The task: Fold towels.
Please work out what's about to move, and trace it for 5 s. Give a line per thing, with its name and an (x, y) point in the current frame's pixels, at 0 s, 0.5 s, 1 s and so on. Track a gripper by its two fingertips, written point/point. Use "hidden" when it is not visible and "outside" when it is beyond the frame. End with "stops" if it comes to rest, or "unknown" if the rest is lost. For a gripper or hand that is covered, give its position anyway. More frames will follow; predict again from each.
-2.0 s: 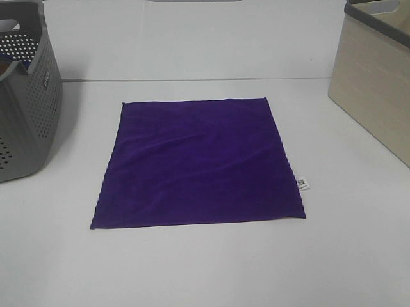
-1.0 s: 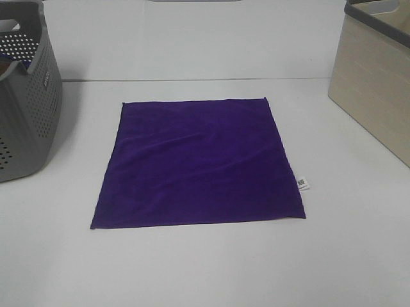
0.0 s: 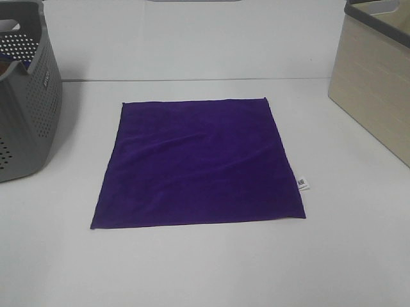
left gripper: outside outside outside outside outside (63, 180)/(1, 181) (83, 215)/(23, 212) (95, 228)/(41, 225) (119, 203)/(70, 214) (124, 190)/(80, 214) (117, 188)/(74, 216)
right gripper: outside outside outside outside outside (338, 129)/(383, 147) (335, 149)/(372, 171) (319, 171)/(361, 191) (303, 182)/(343, 201) (301, 180)/(341, 200) (300, 179)/(339, 200)

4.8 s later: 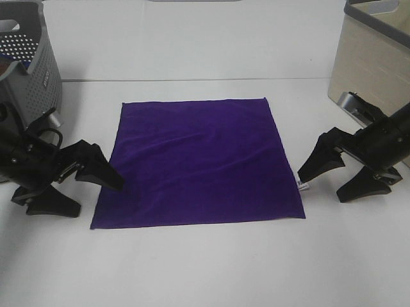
purple towel: (198, 164) (198, 164) (198, 164) (201, 163) (202, 151) (202, 134) (199, 117) (197, 113) (197, 116) stops
left gripper: (122, 187)/(78, 214) (111, 189)/(69, 218) (111, 193)/(69, 218) (145, 193)/(111, 206) (153, 171)/(130, 177) (143, 139)/(131, 142) (144, 103)/(139, 104) (148, 95)/(142, 96) (142, 104)/(126, 106) (133, 109)/(99, 113) (133, 115)/(95, 124)
right gripper: (300, 180)/(340, 200) (300, 179)/(339, 200) (286, 176)/(321, 200) (267, 187)/(294, 196) (265, 170)/(284, 171) (273, 137)/(283, 136) (268, 98)/(275, 97) (259, 92)/(265, 91) (253, 94)/(268, 93) (249, 81)/(278, 82) (248, 77)/(282, 79)

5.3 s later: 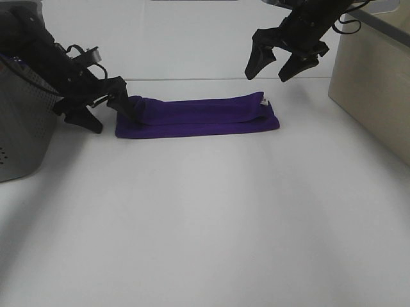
purple towel: (197, 118) (201, 118) (201, 118) (192, 119) (204, 119) (209, 120) stops
left gripper: (136, 119)/(100, 132) (150, 118)/(123, 128) (153, 116)/(139, 120) (144, 100)/(139, 101) (187, 95)/(182, 96) (210, 101)/(205, 103) (244, 86)/(218, 91) outside outside outside outside
right gripper: (249, 78)/(282, 80) (249, 79)/(282, 81) (249, 79)/(283, 81) (252, 56)/(288, 60) (259, 14)/(297, 19) (261, 2)/(299, 7) (259, 0)/(297, 6) outside outside outside outside

